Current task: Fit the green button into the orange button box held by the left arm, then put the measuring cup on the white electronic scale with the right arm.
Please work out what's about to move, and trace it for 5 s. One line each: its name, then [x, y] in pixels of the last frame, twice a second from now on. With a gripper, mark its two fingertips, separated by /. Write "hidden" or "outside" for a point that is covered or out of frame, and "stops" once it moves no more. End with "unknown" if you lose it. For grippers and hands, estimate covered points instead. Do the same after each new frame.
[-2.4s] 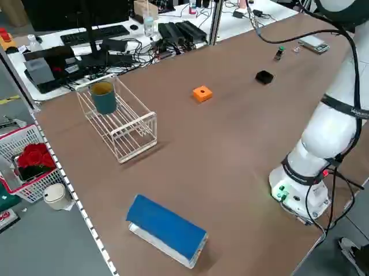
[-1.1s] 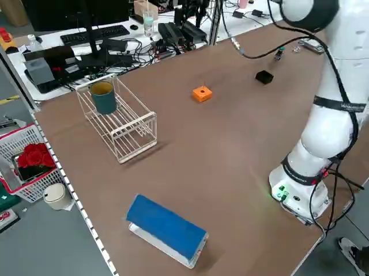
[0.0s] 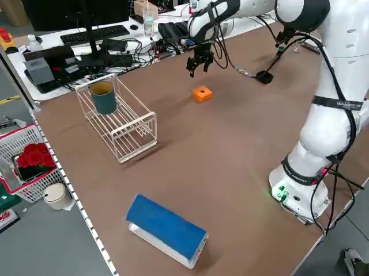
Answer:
orange button box: [202, 94] [202, 94] [202, 94] [202, 94] [202, 94] [202, 94] [202, 94] [203, 93] [203, 93] [202, 83] [201, 71]
green push button: [280, 53] [280, 53] [278, 52] [276, 51] [274, 50] [270, 60] [265, 69] [266, 71] stops
left gripper: [192, 76]/[206, 71] [193, 81]/[207, 76] [194, 85]/[208, 80] [196, 89]/[209, 84] [197, 93]/[210, 87] [197, 95]/[210, 89] [197, 96]/[210, 90] [197, 96]/[210, 90] [197, 97]/[210, 90] [196, 87]/[209, 80] [194, 74]/[208, 68]
right gripper: [276, 46]/[284, 47] [276, 52]/[283, 54] [275, 51]/[281, 53] [273, 50]/[279, 51] [272, 49]/[277, 50] [268, 58]/[273, 59] [263, 67]/[268, 68] [263, 68]/[269, 69] stops

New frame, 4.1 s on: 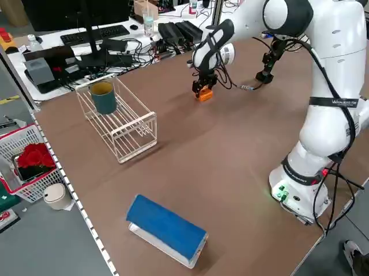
orange button box: [204, 93] [202, 81] [201, 69] [205, 64] [209, 61] [211, 57] [214, 52] [226, 49] [244, 47] [261, 52] [266, 58]
left gripper: [197, 97]/[210, 90] [196, 84]/[209, 78] [194, 72]/[207, 66] [198, 68]/[211, 61] [202, 65]/[214, 58] [206, 61]/[217, 53] [209, 56]/[220, 48] [221, 53]/[232, 45] [240, 51]/[250, 43] [257, 55]/[265, 49] [262, 60]/[270, 54]
right gripper: [264, 70]/[270, 71] [264, 70]/[270, 71] [265, 70]/[270, 71] [264, 70]/[270, 71] [264, 68]/[271, 69] [262, 63]/[272, 65] [261, 59]/[272, 61] outside outside outside outside

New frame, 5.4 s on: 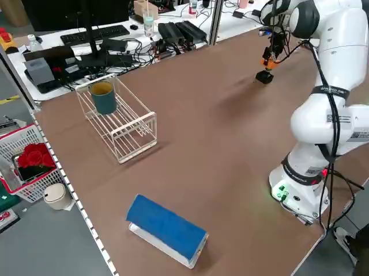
orange button box: [270, 62] [269, 63] [268, 64] [267, 65] [267, 65] [266, 64] [266, 65] [267, 65] [267, 65] [267, 67] [267, 69]

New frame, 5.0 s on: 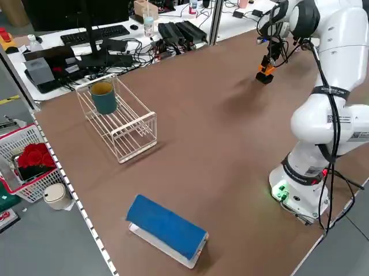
left gripper: [264, 71]/[272, 65] [264, 72]/[272, 66] [264, 72]/[272, 66] [264, 72]/[272, 66] [264, 72]/[272, 66] [264, 72]/[272, 66] [263, 71]/[272, 64] [262, 69]/[273, 62] [263, 67]/[273, 61] [264, 65]/[272, 60] [269, 64]/[272, 62]
right gripper: [294, 45]/[304, 49] [294, 46]/[304, 50] [295, 47]/[304, 51] [295, 47]/[303, 51] [295, 47]/[303, 51] [295, 47]/[303, 51] [295, 46]/[303, 50] [296, 46]/[303, 50] [297, 42]/[305, 46] [299, 39]/[306, 43] outside

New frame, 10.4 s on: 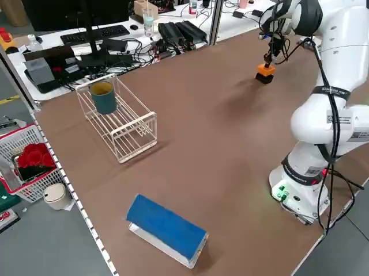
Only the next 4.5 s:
left gripper: [266, 67]/[268, 66] [266, 67]/[268, 66] [266, 67]/[268, 65] [266, 66]/[268, 65] [263, 63]/[266, 61] [257, 54]/[260, 52] [243, 43]/[247, 41] [220, 29]/[223, 27] [201, 17]/[204, 16] outside

